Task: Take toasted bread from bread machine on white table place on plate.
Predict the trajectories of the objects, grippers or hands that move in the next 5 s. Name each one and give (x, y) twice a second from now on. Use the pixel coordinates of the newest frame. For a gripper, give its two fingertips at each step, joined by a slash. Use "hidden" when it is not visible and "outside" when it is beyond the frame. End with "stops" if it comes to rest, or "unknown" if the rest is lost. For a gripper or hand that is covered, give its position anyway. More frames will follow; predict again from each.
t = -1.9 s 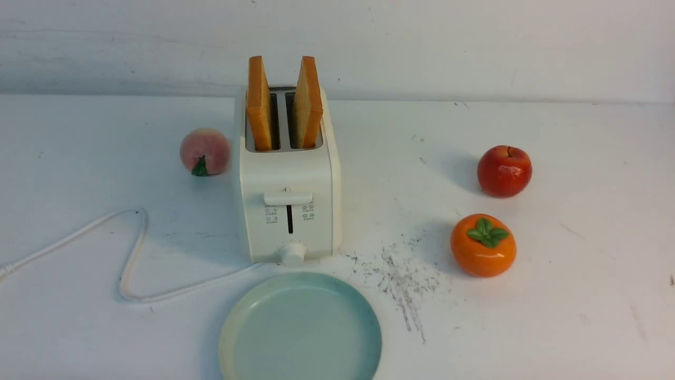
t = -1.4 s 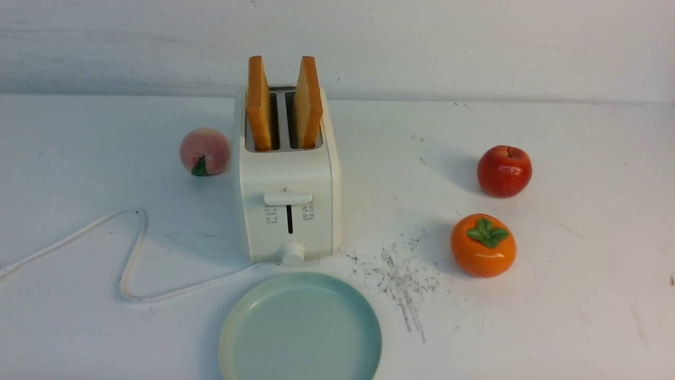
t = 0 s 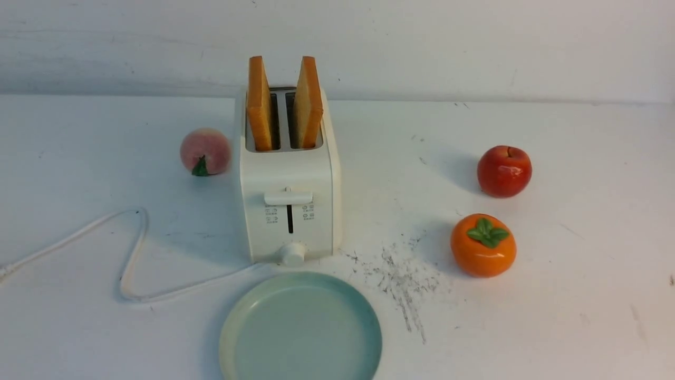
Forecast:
toast slice: (259, 109) (259, 109) (259, 109) (257, 108) (226, 88) (230, 146) (292, 286) (301, 306) (294, 317) (289, 330) (288, 332)
robot's left gripper: outside (134, 120)/(134, 120) (234, 71)/(238, 70) (241, 102)/(276, 95) (182, 12)/(193, 12) (224, 177)/(233, 177) (269, 296)/(276, 297) (282, 297)/(290, 297) (258, 321)/(290, 325) (171, 315)/(209, 321) (92, 294)/(92, 294)
robot's right gripper: outside outside outside (657, 341)/(660, 341) (656, 337)/(660, 338) (655, 329)/(661, 330) (655, 329)/(662, 330) (654, 328)/(662, 330) (653, 324)/(663, 326) (640, 265)/(650, 266) (428, 154)/(439, 153)

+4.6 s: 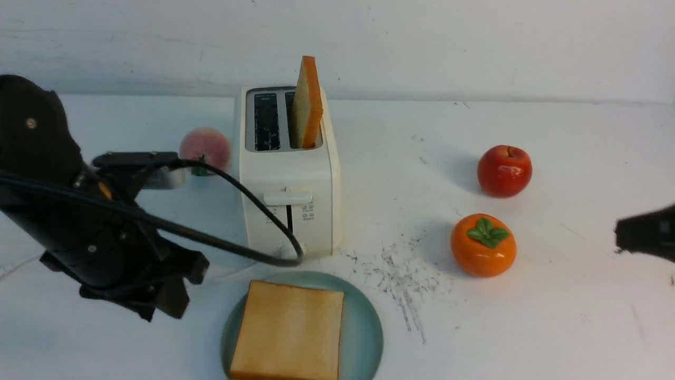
toast slice: (288, 332) (288, 332) (288, 332) (288, 332) (288, 332) (287, 332) (282, 331) (275, 330) (267, 328) stops
toast slice: (307, 108) (307, 108) (308, 108) (315, 71) (330, 145) (311, 275) (284, 319) (268, 321) (259, 321) (281, 329) (286, 331)
pale green plate: (302, 336) (302, 336) (302, 336) (302, 336) (302, 336) (301, 336) (296, 335) (288, 333) (280, 331) stops
robot's left gripper: (157, 305)/(185, 308) (57, 316)/(57, 316) outside outside outside outside outside outside outside outside outside
robot's right gripper: (616, 233)/(626, 234) (384, 127)/(400, 125) (310, 93)/(346, 92) (314, 87)/(321, 88) (383, 76)/(391, 74) (321, 279)/(327, 275) (292, 275)/(298, 273) (266, 253)/(272, 250) (275, 289)/(281, 287) (301, 306)/(326, 283) (430, 174)/(452, 156)

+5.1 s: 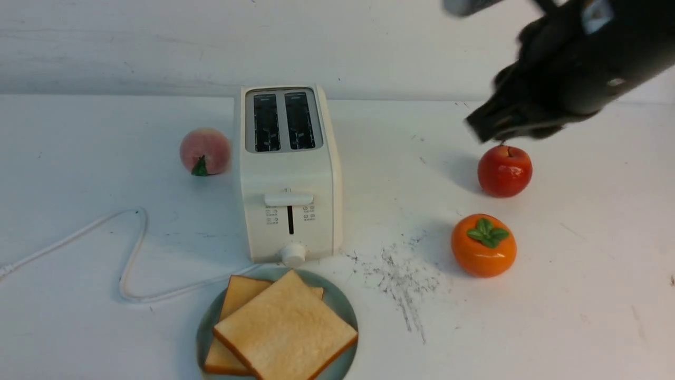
robot's left gripper: outside outside (14, 351)/(14, 351) (31, 354)/(31, 354) (30, 354)/(31, 354) outside/(1, 375) outside stops
robot's right gripper: (479, 137)/(493, 128) outside outside outside outside outside outside outside outside outside outside

